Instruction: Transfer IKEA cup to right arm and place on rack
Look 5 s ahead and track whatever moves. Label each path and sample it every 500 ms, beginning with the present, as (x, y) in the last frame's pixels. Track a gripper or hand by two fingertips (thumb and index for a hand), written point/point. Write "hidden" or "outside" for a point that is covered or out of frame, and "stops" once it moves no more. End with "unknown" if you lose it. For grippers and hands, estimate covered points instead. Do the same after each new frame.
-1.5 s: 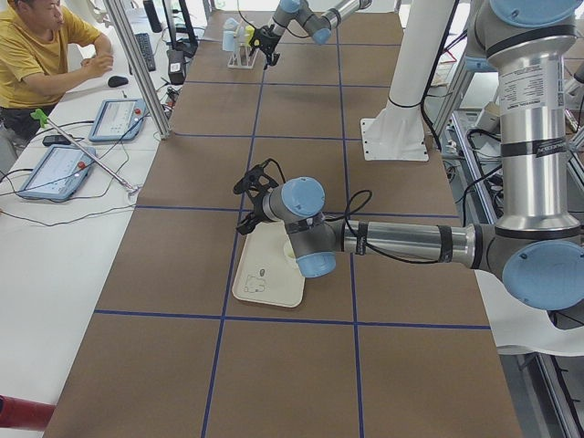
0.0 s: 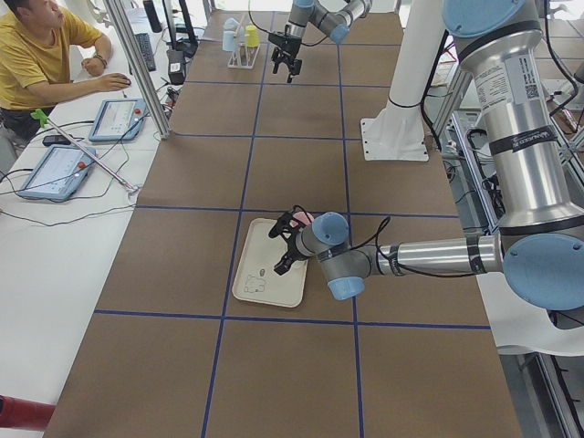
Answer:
cream cup: (291, 253) (291, 253) (288, 247) (282, 237) (278, 218) (283, 169) (288, 121) (292, 88) (295, 88) (296, 92) (297, 94)
hand on the left: (122, 87)/(130, 82) (122, 87)/(130, 82) (122, 87)/(130, 82) (120, 87)/(129, 83) (120, 88)/(129, 83) (120, 88)/(129, 83) (120, 88)/(129, 83) (114, 82)/(123, 78) (96, 66)/(105, 64) (63, 33)/(68, 25) (43, 13)/(46, 3)
robot's left gripper: (277, 266)/(293, 246) (281, 264)/(293, 248) (287, 255)/(287, 254) (285, 249)/(285, 249) (272, 229)/(272, 228) (266, 168)/(266, 167) (278, 119)/(278, 118) (293, 99)/(293, 99) (296, 101)/(296, 100) (297, 104)/(298, 103) (297, 109)/(297, 108)
robot's right gripper: (288, 81)/(275, 73) (288, 82)/(275, 73) (287, 83)/(274, 74) (288, 84)/(274, 75) (290, 89)/(277, 79) (294, 96)/(280, 86) (302, 106)/(285, 100) (309, 105)/(292, 101) stops

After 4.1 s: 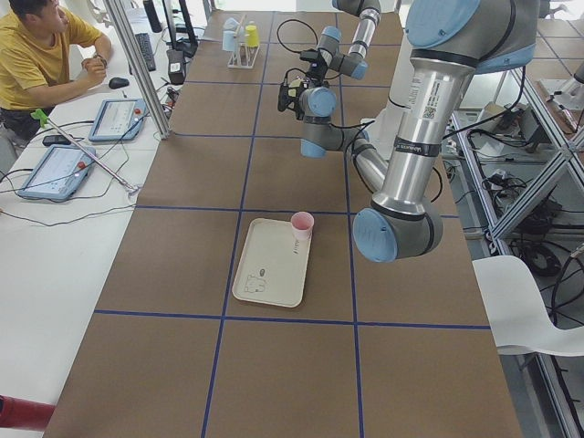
cream cup: (296, 89) (296, 92) (297, 94) (297, 94) (297, 94) (294, 93) (283, 78) (271, 62) (260, 30) (253, 17) (250, 21)
hand on the left: (94, 64)/(102, 62) (59, 28)/(63, 20) (44, 14)/(47, 3) (46, 19)/(50, 9) (49, 23)/(54, 14) (49, 18)/(54, 8) (49, 22)/(53, 12) (48, 25)/(51, 15) (51, 28)/(55, 19) stops
robot's left gripper: (296, 101)/(296, 100) (297, 105)/(297, 104) (297, 109)/(297, 109) (298, 108)/(298, 108) (297, 109)/(298, 104) (289, 125)/(293, 103) (272, 154)/(282, 134) (250, 187)/(267, 170) (236, 213)/(258, 197) stops
robot's right gripper: (313, 104)/(294, 100) (313, 104)/(295, 100) (313, 103)/(294, 100) (312, 104)/(294, 100) (310, 104)/(295, 101) (307, 104)/(293, 100) (289, 97)/(276, 91) (279, 72)/(267, 64) (267, 30)/(255, 21) (260, 5)/outside (259, 10)/(246, 7)

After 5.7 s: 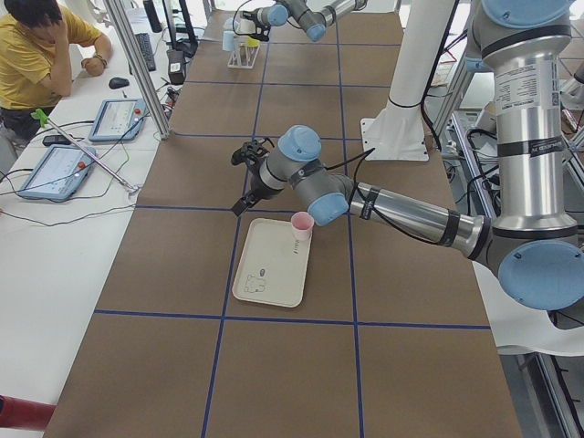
cream cup: (245, 26) (245, 29) (245, 31) (246, 35) (247, 41) stops
hand on the left: (53, 29)/(57, 20) (51, 21)/(55, 11) (50, 20)/(54, 10) (50, 20)/(54, 10) (50, 21)/(54, 11) (50, 20)/(53, 10) (49, 20)/(52, 9) (50, 21)/(53, 10) (51, 22)/(54, 11) (53, 23)/(56, 13) (56, 25)/(60, 15)
robot's left gripper: (237, 213)/(259, 197) (237, 213)/(259, 197) (237, 213)/(259, 196) (236, 212)/(258, 196) (236, 212)/(258, 195) (237, 212)/(257, 195) (241, 214)/(258, 194) (268, 222)/(281, 200) (288, 233)/(297, 211) (289, 246)/(297, 225) (291, 238)/(296, 226)
robot's right gripper: (254, 18)/(242, 15) (251, 20)/(240, 18) (252, 22)/(240, 19) (253, 24)/(241, 22) (255, 28)/(241, 26) (253, 30)/(238, 27) (256, 50)/(241, 41) (267, 66)/(252, 55) (272, 66)/(259, 58) stops

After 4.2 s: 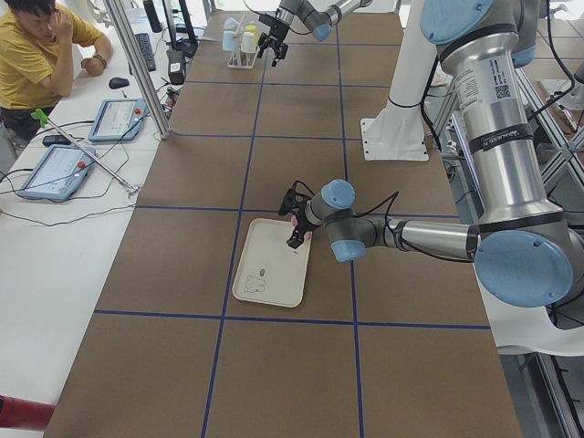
pink cup: (302, 225) (302, 225) (301, 224) (299, 216) (296, 205) (295, 163) (295, 124) (293, 105) (292, 89) (293, 92) (294, 95)
hand on the left: (51, 22)/(54, 12) (54, 24)/(58, 14) (57, 26)/(62, 16) (58, 26)/(62, 17) (57, 26)/(60, 17) (60, 24)/(64, 14) stops
robot's left gripper: (289, 241)/(298, 219) (289, 244)/(297, 225) (292, 235)/(296, 226) (294, 228)/(295, 226) (294, 219)/(294, 219) (292, 182)/(292, 181) (292, 123)/(292, 122) (289, 106)/(289, 105) (292, 102)/(292, 101) (293, 107)/(293, 106) (294, 110)/(294, 110)
robot's right gripper: (272, 66)/(259, 58) (273, 66)/(259, 58) (273, 67)/(260, 60) (273, 69)/(260, 61) (275, 71)/(262, 64) (282, 80)/(268, 74) (293, 92)/(276, 88) (306, 104)/(287, 100) stops

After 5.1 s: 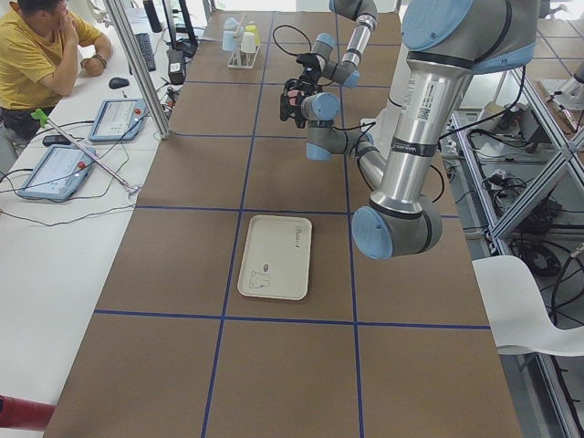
pink cup: (294, 96) (294, 96) (294, 96) (288, 91) (281, 83) (273, 76) hidden hidden hidden hidden (254, 8)
reacher stick with green handle: (86, 151) (86, 151) (86, 151) (86, 151) (86, 151) (86, 151) (85, 148) (85, 143) (84, 138) (73, 103) (60, 64)
hand on the left: (61, 23)/(66, 13) (61, 22)/(65, 13) (61, 22)/(65, 14) (61, 23)/(65, 16) (60, 26)/(65, 19) (59, 28)/(65, 22) (51, 46)/(57, 44) (41, 69)/(47, 71) (31, 91)/(38, 98) (24, 93)/(31, 100) (17, 92)/(26, 99)
hand on the right: (84, 61)/(82, 68) (84, 61)/(82, 68) (84, 61)/(82, 68) (84, 61)/(82, 68) (84, 61)/(82, 68) (84, 61)/(82, 68) (81, 65)/(80, 71) (77, 70)/(78, 76) (73, 75)/(75, 81) (69, 80)/(73, 85) (66, 84)/(71, 89)
robot's left gripper: (294, 111)/(294, 110) (294, 113)/(294, 113) (293, 113)/(293, 112) (293, 116)/(293, 107) (283, 132)/(287, 109) (268, 159)/(277, 140) (238, 191)/(256, 178) (232, 201)/(253, 189) stops
robot's right gripper: (306, 108)/(287, 102) (307, 107)/(287, 102) (305, 108)/(287, 103) (302, 108)/(287, 103) (294, 107)/(280, 102) (282, 85)/(269, 77) (279, 40)/(266, 32) outside outside outside (263, 6)/(251, 4)

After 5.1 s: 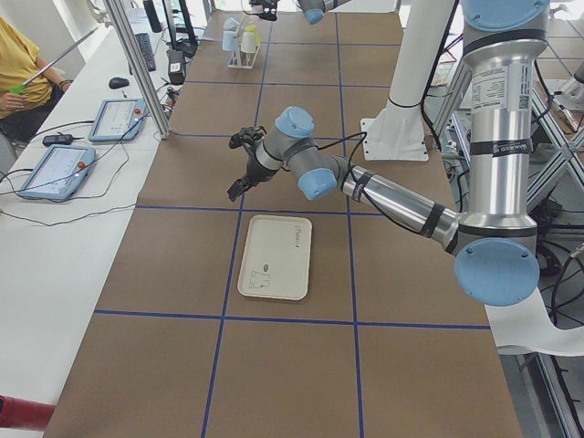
pink cup: (254, 8) (253, 11) (251, 14) (251, 17) (250, 21) (250, 25) (250, 28) stops
reacher stick with green handle: (57, 58) (59, 71) (60, 83) (62, 85) (64, 84) (66, 82) (75, 51) (82, 25) hidden hidden hidden
hand on the left: (16, 92)/(25, 99) (25, 97)/(33, 103) (34, 102)/(42, 108) (39, 103)/(47, 108) (43, 101)/(50, 106) (47, 99)/(53, 104) (53, 58)/(59, 64) (58, 23)/(63, 29) outside outside outside
hand on the right: (66, 85)/(70, 89) (60, 84)/(61, 91) (55, 83)/(51, 93) (53, 82)/(50, 91) (54, 81)/(54, 88) (55, 81)/(57, 86) (46, 53)/(49, 60) (38, 29)/(42, 37) outside outside outside
robot's left gripper: (232, 199)/(252, 186) (232, 199)/(252, 185) (232, 198)/(252, 185) (232, 199)/(252, 186) (232, 199)/(252, 186) (232, 198)/(252, 185) (231, 196)/(251, 182) (231, 195)/(251, 181) (237, 194)/(257, 180) (243, 195)/(263, 179) (244, 210)/(263, 193)
robot's right gripper: (263, 6)/(251, 4) (261, 7)/(250, 5) (258, 10)/(247, 7) (258, 11)/(246, 9) (259, 15)/(245, 13) (259, 15)/(244, 13) (252, 13)/(236, 9) (256, 6)/outside (264, 7)/outside (274, 10)/(275, 2) (279, 7)/(282, 0)

